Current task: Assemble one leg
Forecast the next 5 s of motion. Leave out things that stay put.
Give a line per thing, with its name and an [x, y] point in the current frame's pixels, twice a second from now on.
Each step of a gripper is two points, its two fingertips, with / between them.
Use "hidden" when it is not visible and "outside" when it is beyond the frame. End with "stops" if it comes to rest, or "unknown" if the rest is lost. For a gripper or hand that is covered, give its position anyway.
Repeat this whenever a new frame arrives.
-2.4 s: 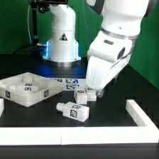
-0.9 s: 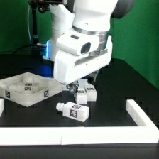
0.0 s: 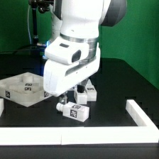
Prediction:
white table leg with tags: [74, 111] [74, 111] [74, 111] [71, 110] [48, 109] [36, 111] [34, 112] stops
gripper: [65, 102]/[79, 93] [66, 105]/[79, 95] [68, 116]/[82, 106] [69, 113]/[74, 108] [38, 110]/[45, 106] [29, 114]/[35, 110] [27, 116]/[38, 109] [47, 96]/[67, 91] [61, 99]/[81, 94] [71, 95]/[94, 94] [74, 97]/[97, 97]

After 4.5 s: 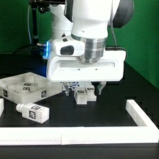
white table leg with tags: [80, 95] [80, 95] [80, 95] [80, 95] [81, 95] [83, 87] [96, 75] [121, 78] [120, 80] [118, 84] [117, 85]
gripper: [71, 95]/[94, 94] [74, 97]/[97, 97] [74, 99]/[95, 98] [71, 99]/[92, 99] [77, 99]/[86, 99] [77, 94]/[87, 93] [92, 78]/[101, 78] [118, 81]/[126, 82] [117, 84]/[125, 84] [115, 88]/[123, 88] [108, 86]/[125, 87]

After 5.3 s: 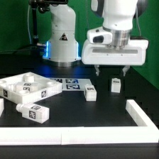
white table leg with tags: [90, 92] [90, 92] [90, 92] [90, 92] [90, 90] [88, 85] [92, 83] [94, 85] stops
gripper: [100, 74]/[119, 75] [95, 74]/[115, 74] [85, 84]/[106, 84] [81, 93]/[101, 93] [87, 93]/[95, 93] [84, 86]/[92, 86] [88, 85]/[96, 85] [89, 86]/[97, 86] [81, 81]/[99, 82] [69, 75]/[88, 74] [69, 75]/[88, 74]

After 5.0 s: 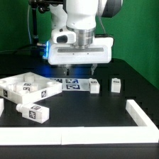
white square tabletop: [26, 89] [26, 89] [26, 89] [26, 89] [26, 89] [26, 89] [30, 87] [38, 84] [53, 83] [69, 85] [78, 92]
white table leg with tags: [24, 88] [24, 88] [24, 88] [24, 88] [24, 88] [24, 88] [28, 87] [37, 84] [53, 85] [70, 88] [81, 94]
gripper: [69, 75]/[88, 74] [51, 73]/[70, 71] [47, 76]/[64, 73] [39, 76]/[56, 73] [34, 81]/[49, 77] [36, 83]/[48, 80] [42, 81]/[43, 81] [53, 73]/[54, 73] [55, 71]/[55, 71] [80, 73]/[81, 73] [77, 74]/[77, 74]

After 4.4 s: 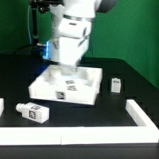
white square tabletop: [68, 84] [76, 91] [85, 97] [93, 103] [98, 108] [104, 113] [106, 115] stops
white table leg with tags: [68, 87] [78, 93] [89, 100] [99, 106] [106, 112] [113, 117] [115, 120] stops
gripper: [75, 71]/[75, 71] [78, 74]/[78, 73] [85, 84]/[84, 84] [84, 87]/[84, 87] [91, 98]/[90, 98] [97, 103]/[97, 102] [98, 105]/[96, 100] [99, 96]/[100, 88] [100, 93]/[108, 86] [97, 85]/[114, 84] [91, 87]/[111, 86]

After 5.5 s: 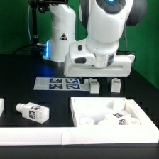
white table leg with tags: [94, 85] [94, 85] [94, 85] [94, 85] [95, 85] [99, 82] [104, 79] [107, 74] [110, 76] [122, 81] [134, 87]
gripper: [84, 83]/[104, 83] [87, 83]/[106, 83] [88, 83]/[107, 83] [85, 84]/[104, 84] [90, 84]/[98, 84] [92, 83]/[100, 83] [100, 75]/[109, 75] [103, 66]/[113, 66] [106, 67]/[116, 66] [117, 60]/[129, 59] [127, 71]/[138, 71]

